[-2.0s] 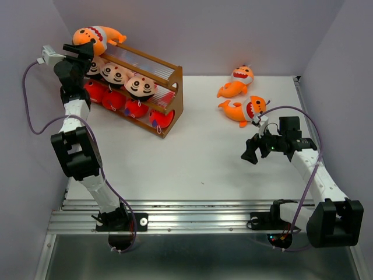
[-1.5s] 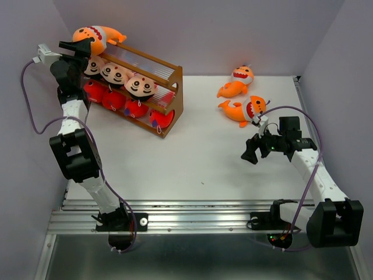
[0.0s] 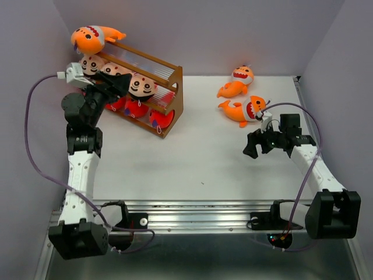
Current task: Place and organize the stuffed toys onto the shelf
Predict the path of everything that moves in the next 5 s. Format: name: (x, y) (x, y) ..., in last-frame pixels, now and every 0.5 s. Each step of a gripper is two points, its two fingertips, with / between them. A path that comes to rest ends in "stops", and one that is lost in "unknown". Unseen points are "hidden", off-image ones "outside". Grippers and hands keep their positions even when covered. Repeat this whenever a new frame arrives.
orange shark plush: (245, 110) (245, 110) (245, 109) (242, 113) (238, 119) (236, 124) (235, 125) (235, 131) (232, 146) (230, 162) (231, 161)
robot's left gripper: (114, 80)/(128, 73) (141, 130)/(155, 129) (141, 145)/(155, 145) (150, 150)/(161, 150) (183, 157)/(196, 158) (224, 136)/(240, 136) (229, 136)/(244, 137) (237, 138)/(237, 138) (221, 157)/(221, 157) (222, 173)/(222, 173) (224, 173)/(224, 173)
robot's right gripper: (243, 151)/(256, 142) (250, 114)/(266, 106) (248, 108)/(261, 98) (256, 112)/(257, 111) (251, 121)/(252, 121) (242, 129)/(242, 130) (241, 125)/(242, 126) (242, 126)/(243, 127) (247, 139)/(253, 126) (238, 158)/(236, 140) (227, 156)/(226, 149)

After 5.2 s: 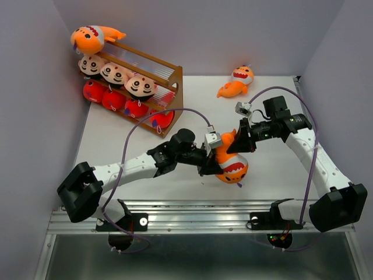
orange shark plush: (231, 160) (239, 135) (241, 127) (240, 124) (233, 115) (216, 100) (199, 84) (166, 61) (134, 47) (126, 45) (123, 45)
robot's left gripper: (224, 171)/(224, 171) (203, 143)/(214, 156) (218, 138)/(232, 143) (223, 135)/(238, 138) (225, 135)/(240, 138) (233, 136)/(233, 136) (210, 122)/(210, 122) (158, 78)/(158, 78) (125, 60)/(125, 60) (119, 60)/(119, 60) (116, 60)/(116, 60)
robot's right gripper: (226, 151)/(226, 150) (239, 122)/(240, 122) (246, 115)/(247, 115) (247, 113)/(247, 113) (246, 113)/(246, 113) (246, 113)/(246, 114) (244, 116)/(250, 113) (243, 136)/(250, 126) (245, 141)/(252, 130) stops

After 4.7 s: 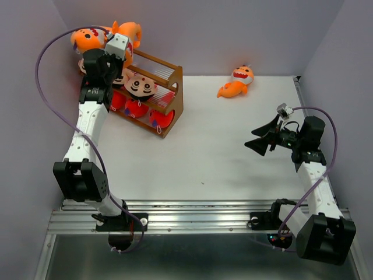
orange shark plush: (125, 44) (121, 45) (116, 45) (114, 44) (115, 45) (116, 45) (118, 45) (116, 45) (115, 45) stops
robot's left gripper: (118, 60)/(118, 60) (110, 59)/(110, 59) (109, 60)/(109, 60) (108, 59)/(110, 60) (109, 58)/(111, 59) (109, 58)/(112, 59) (111, 59)/(113, 60) (104, 59)/(114, 62) (100, 56)/(115, 61) (97, 56)/(114, 60) (94, 55)/(115, 60)

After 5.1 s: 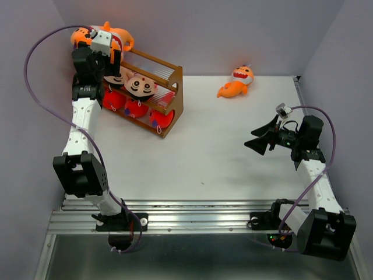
robot's left gripper: (94, 55)/(116, 61) (92, 55)/(115, 60) (83, 50)/(107, 54) (70, 39)/(100, 40) (97, 95)/(122, 98) (92, 73)/(114, 68) (85, 49)/(105, 42) (91, 58)/(108, 50) (95, 60)/(110, 53) (103, 55)/(107, 53) (107, 53)/(110, 52)

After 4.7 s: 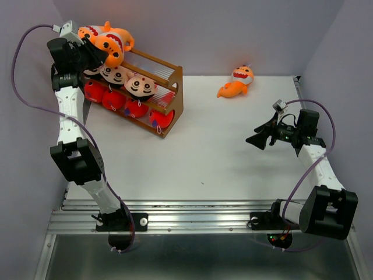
robot's left gripper: (104, 54)/(107, 53) (106, 56)/(108, 55) (104, 58)/(104, 56) (104, 60)/(105, 58) (104, 62)/(105, 58) (103, 62)/(105, 55) (98, 59)/(101, 51) (92, 62)/(96, 50) (87, 70)/(102, 65) (122, 125)/(136, 125) (125, 134)/(139, 134)
robot's right gripper: (246, 139)/(254, 130) (246, 139)/(254, 130) (246, 139)/(254, 130) (246, 139)/(254, 130) (246, 139)/(254, 130) (246, 139)/(254, 130) (246, 139)/(254, 130) (246, 139)/(254, 130) (247, 139)/(256, 129) (252, 99)/(265, 102) (235, 85)/(247, 93)

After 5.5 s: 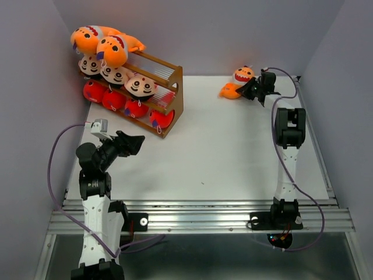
orange shark plush: (239, 83) (240, 103) (229, 153) (230, 165) (232, 170) (223, 164) (204, 148) (204, 141) (212, 141) (219, 149) (217, 153)
robot's left gripper: (130, 136)/(143, 136) (160, 145)/(171, 151) (197, 152)/(209, 163) (210, 156)/(221, 169) (219, 166)/(223, 178) (212, 172)/(212, 172) (191, 153)/(192, 153) (195, 149)/(195, 149) (199, 149)/(201, 148) (184, 152)/(193, 154) (194, 165)/(204, 166)
robot's right gripper: (237, 93)/(238, 93) (246, 107)/(246, 106) (236, 161)/(236, 159) (240, 172)/(240, 170) (240, 175)/(239, 173) (236, 175)/(238, 159) (226, 140)/(238, 131) (221, 137)/(230, 132) (225, 137)/(225, 137) (233, 140)/(234, 140) (231, 142)/(231, 142)

